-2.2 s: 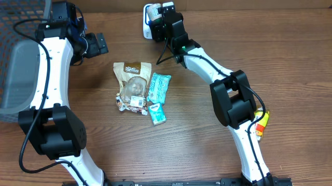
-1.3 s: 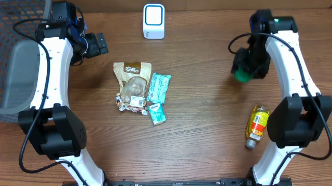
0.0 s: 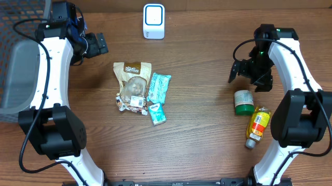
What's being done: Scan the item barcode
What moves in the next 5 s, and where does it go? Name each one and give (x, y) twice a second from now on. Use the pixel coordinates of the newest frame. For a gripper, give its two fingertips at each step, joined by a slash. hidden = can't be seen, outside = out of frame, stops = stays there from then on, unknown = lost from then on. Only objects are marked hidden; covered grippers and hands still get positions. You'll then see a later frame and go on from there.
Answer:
small teal tissue pack: (157, 114) (157, 114) (157, 114) (157, 114) (158, 115) (161, 115) (166, 114) (172, 114) stops
robot's right gripper: (230, 81)/(253, 91) (188, 87)/(210, 91) (153, 108)/(173, 107) (150, 113)/(163, 111) (144, 117)/(153, 115) (150, 118)/(159, 115) (160, 120)/(169, 117) (169, 110)/(180, 108) (170, 113)/(177, 112) (169, 112)/(179, 110) (172, 110)/(183, 108)

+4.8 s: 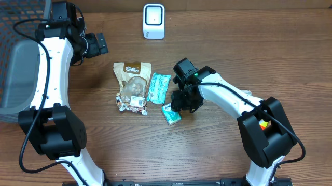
small teal tissue pack: (171, 114) (171, 114) (171, 114) (172, 114) (186, 106) (200, 101) (208, 98) hidden hidden hidden hidden
robot's right gripper: (174, 109)/(184, 108) (172, 113)/(179, 111) (172, 112)/(178, 111) (175, 112)/(175, 112) (189, 101)/(189, 101) (207, 97)/(207, 97) (214, 93)/(215, 93) (216, 92)/(216, 92) (220, 94)/(220, 94) (210, 97)/(210, 97) (209, 101)/(209, 101)

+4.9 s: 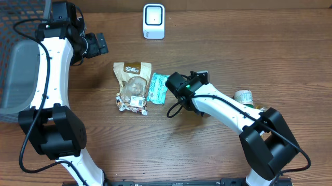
small teal tissue pack: hidden hidden hidden hidden hidden (206, 96) (205, 99) (203, 103) stops
robot's right gripper: (209, 101)/(209, 101) (208, 100)/(208, 100) (207, 100)/(207, 100) (210, 96)/(210, 96) (211, 96)/(211, 96) (210, 100)/(210, 100) (202, 103)/(206, 100) (191, 106)/(208, 96) (196, 109)/(212, 103) (192, 107)/(207, 103) (198, 101)/(207, 101)

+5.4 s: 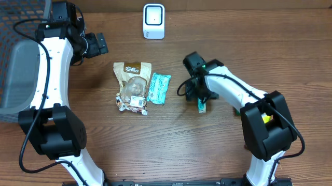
robot's left gripper: (81, 58)/(105, 49) (81, 58)/(105, 49) (81, 58)/(105, 49) (81, 57)/(105, 48) (88, 62)/(111, 52) (117, 62)/(117, 62) (146, 69)/(146, 69) (143, 73)/(145, 73) (153, 80)/(153, 80) (154, 83)/(154, 83) (153, 83)/(153, 83)
robot's right gripper: (191, 96)/(209, 96) (167, 67)/(188, 68) (157, 80)/(178, 80) (156, 81)/(178, 82) (161, 77)/(182, 80) (163, 79)/(183, 82) (168, 78)/(179, 80) (169, 78)/(169, 78) (165, 78)/(165, 78) (163, 77)/(163, 77) (161, 78)/(161, 78)

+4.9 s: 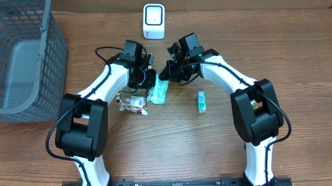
large flat teal packet: (159, 88) (159, 88) (160, 89) (162, 89) (167, 88) (167, 88) (168, 88) (168, 88) (169, 90) (172, 92) (169, 90)
robot's left gripper: (154, 83)/(154, 83) (153, 84)/(153, 84) (154, 84)/(154, 84) (154, 84)/(154, 84) (153, 79)/(153, 79) (155, 79)/(155, 79) (160, 75)/(160, 75) (165, 68)/(165, 68) (165, 77)/(165, 77) (157, 88)/(157, 88) (149, 87)/(149, 87)
robot's right gripper: (161, 78)/(161, 78) (162, 78)/(162, 78) (167, 84)/(167, 84) (172, 83)/(172, 83) (175, 82)/(175, 82) (175, 77)/(175, 77) (175, 77)/(176, 77) (180, 92)/(181, 92) (176, 97)/(177, 97) (177, 98)/(178, 98) (174, 91)/(176, 91)

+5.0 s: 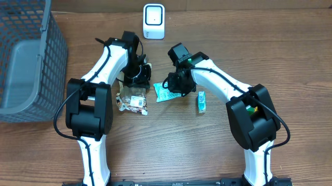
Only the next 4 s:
large flat teal packet: (169, 90) (171, 90) (171, 90) (171, 90) (171, 90) (171, 90) (172, 90) (166, 87) (165, 53)
robot's left gripper: (149, 87)/(149, 87) (153, 87)/(158, 86) (154, 88)/(160, 87) (151, 87)/(160, 87) (153, 89)/(165, 88) (156, 88)/(165, 88) (162, 88)/(162, 87) (156, 84)/(156, 84) (152, 51)/(153, 51)
robot's right gripper: (174, 91)/(176, 91) (179, 87)/(182, 87) (179, 87)/(182, 87) (179, 88)/(182, 88) (179, 88)/(182, 88) (179, 88)/(182, 88) (178, 87)/(182, 88) (189, 71)/(201, 74) (206, 65)/(228, 71)

